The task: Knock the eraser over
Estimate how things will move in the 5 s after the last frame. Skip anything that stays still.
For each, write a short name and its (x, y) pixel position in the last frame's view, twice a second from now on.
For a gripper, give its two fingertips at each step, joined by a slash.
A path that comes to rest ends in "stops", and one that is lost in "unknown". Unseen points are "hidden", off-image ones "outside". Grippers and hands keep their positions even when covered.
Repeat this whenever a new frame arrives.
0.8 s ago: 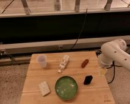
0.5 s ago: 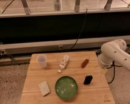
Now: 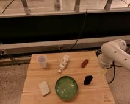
robot's right gripper: (100, 75)/(96, 60) (100, 75)/(96, 60) (99, 76)/(95, 61) (98, 78)/(94, 63) (97, 78)/(93, 64) (96, 79)/(92, 65) (95, 78)/(92, 67) (94, 77)/(91, 68) (93, 73)/(92, 72) (90, 74)/(90, 73) (87, 74)/(86, 73)

